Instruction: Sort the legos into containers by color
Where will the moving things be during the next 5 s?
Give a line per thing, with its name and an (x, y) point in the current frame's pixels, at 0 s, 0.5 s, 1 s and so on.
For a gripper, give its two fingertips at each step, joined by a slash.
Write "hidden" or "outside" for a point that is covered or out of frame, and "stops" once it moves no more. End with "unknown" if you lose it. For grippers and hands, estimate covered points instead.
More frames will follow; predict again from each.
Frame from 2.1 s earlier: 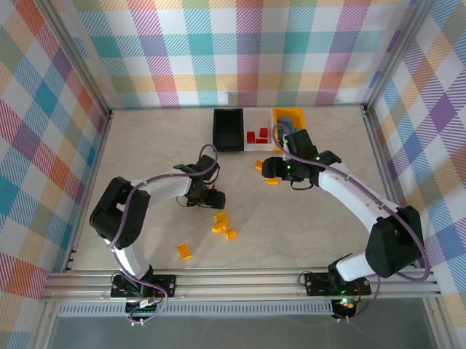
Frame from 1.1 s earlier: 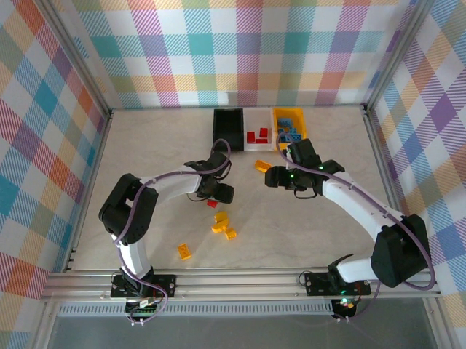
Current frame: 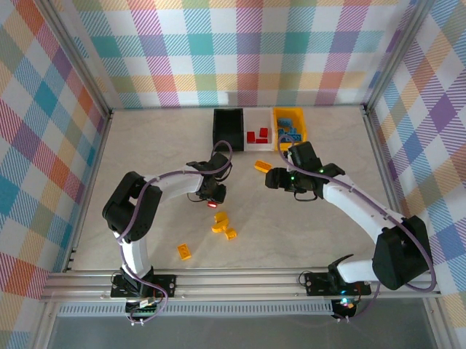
red lego brick: (212, 204) (223, 188) hidden hidden hidden hidden (255, 124) hidden hidden hidden hidden
yellow lego brick: hidden (272, 180) (272, 180) (272, 180) (272, 180) (272, 180) (269, 177) (254, 164) (240, 150) (227, 139) (224, 139)
robot's left gripper: (212, 197)/(219, 199) (222, 181)/(230, 183) (253, 140)/(260, 141) (257, 128)/(268, 130) (252, 130)/(269, 134) (218, 152)/(240, 156) (197, 176)/(221, 180) (193, 181)/(217, 185) (187, 189)/(212, 191) (191, 194)/(212, 194) (199, 190)/(214, 191)
robot's right gripper: (268, 181)/(285, 183) (272, 178)/(289, 181) (277, 184)/(293, 187) (279, 191)/(295, 193) (272, 190)/(289, 192) (266, 177)/(282, 177) (266, 178)/(279, 177) (266, 177)/(277, 176) (240, 135)/(251, 136) (222, 124)/(235, 125) (235, 134)/(250, 135)

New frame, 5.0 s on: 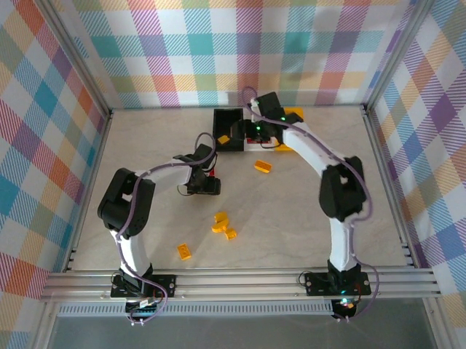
robot's left gripper: (199, 190)/(214, 191) (200, 189)/(211, 190) (205, 190)/(212, 190) (224, 165)/(232, 166) (257, 138)/(264, 138) (260, 130)/(271, 131) (238, 137)/(255, 139) (198, 175)/(220, 178) (186, 180)/(209, 182) (182, 185)/(206, 186) (180, 189)/(204, 190)
robot's right gripper: (234, 134)/(248, 135) (247, 160)/(262, 160) (253, 168)/(268, 169) (263, 167)/(281, 168) (269, 181)/(286, 186) (272, 184)/(289, 188) (267, 171)/(288, 175) (257, 164)/(278, 168) (252, 159)/(273, 162) (252, 162)/(271, 163) (246, 169)/(261, 168)

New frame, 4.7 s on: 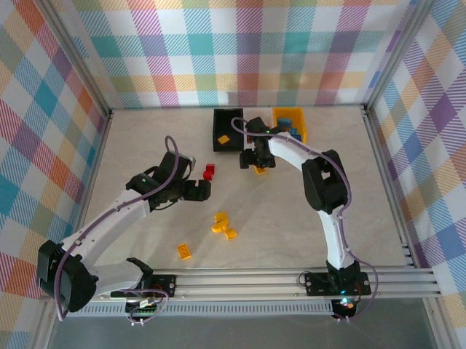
long yellow lego brick: (259, 167) (258, 167) (255, 162) (241, 144) (224, 134) (224, 127) (224, 127) (224, 127) hidden hidden hidden
robot's left gripper: (181, 187)/(205, 189) (180, 189)/(204, 190) (179, 189)/(203, 190) (186, 194)/(209, 194) (193, 186)/(213, 186) (200, 174)/(216, 176) (201, 174)/(210, 175) (209, 172)/(216, 173) (250, 129)/(257, 129) (256, 133)/(269, 133) (237, 132)/(256, 134)
robot's right gripper: (246, 166)/(263, 165) (250, 169)/(261, 168) (253, 169)/(260, 168) (234, 133)/(241, 133) (222, 128)/(233, 128) (233, 135)/(245, 135) (244, 160)/(257, 161) (254, 174)/(266, 174) (273, 192)/(285, 194) (278, 198)/(291, 200) (260, 200)/(276, 202)

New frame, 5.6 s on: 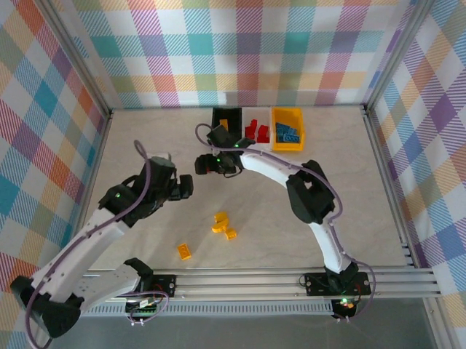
small red lego brick: (208, 167) (208, 167) (209, 167) hidden hidden hidden hidden hidden (257, 127) stops
robot's left gripper: (158, 183)/(186, 181) (147, 194)/(176, 190) (142, 197)/(172, 193) (143, 199)/(172, 195) (153, 201)/(181, 198) (176, 210)/(202, 208) (193, 215)/(217, 216) (210, 221)/(229, 225) (217, 224)/(231, 228) (217, 222)/(230, 226) (218, 218)/(228, 221)
robot's right gripper: (201, 169)/(220, 169) (201, 163)/(218, 162) (205, 165)/(217, 164) (216, 170)/(225, 169) (234, 166)/(242, 165) (250, 135)/(259, 135) (254, 127)/(265, 128) (263, 167)/(276, 168) (267, 188)/(279, 190) (263, 200)/(276, 202) (263, 200)/(275, 202)

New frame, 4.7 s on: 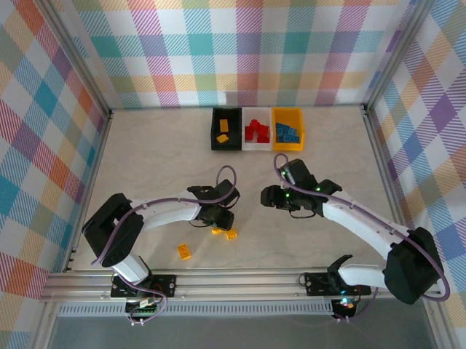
curved yellow lego brick: (219, 228) (219, 228) (215, 224) (211, 221) (208, 218) (208, 218) (208, 219) (207, 205) (214, 172) (225, 135) (232, 134)
robot's left gripper: (217, 220)/(227, 223) (218, 217)/(228, 221) (214, 218)/(220, 220) (215, 176)/(222, 177) (198, 203)/(212, 206) (198, 212)/(216, 217) (201, 215)/(217, 220) (202, 216)/(210, 218) (219, 151)/(227, 152) (223, 127)/(229, 128) (214, 129)/(232, 131)
robot's right gripper: (263, 200)/(275, 201) (262, 200)/(274, 202) (261, 198)/(273, 200) (260, 198)/(272, 200) (242, 208)/(257, 208) (240, 212)/(255, 210) (242, 210)/(257, 208) (243, 210)/(258, 208) (245, 208)/(261, 206) (245, 210)/(261, 206) (227, 209)/(242, 202)

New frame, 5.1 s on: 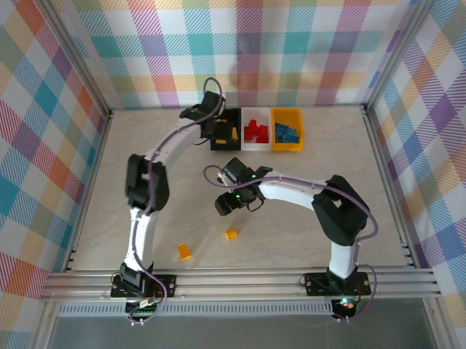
robot's left gripper: (206, 131)/(225, 133) (162, 169)/(186, 166) (152, 194)/(177, 189) (163, 196)/(188, 191) (160, 210)/(184, 204) (162, 239)/(189, 232) (163, 247)/(190, 238) (166, 246)/(192, 237) (166, 246)/(192, 237) (172, 248)/(195, 242) (172, 255)/(191, 249)
robot's right gripper: (221, 210)/(236, 201) (217, 211)/(231, 201) (221, 209)/(229, 202) (224, 205)/(231, 199) (223, 138)/(234, 135) (228, 208)/(243, 201) (226, 204)/(240, 198) (223, 204)/(236, 198) (228, 202)/(234, 199) (226, 149)/(233, 147) (225, 135)/(232, 133)

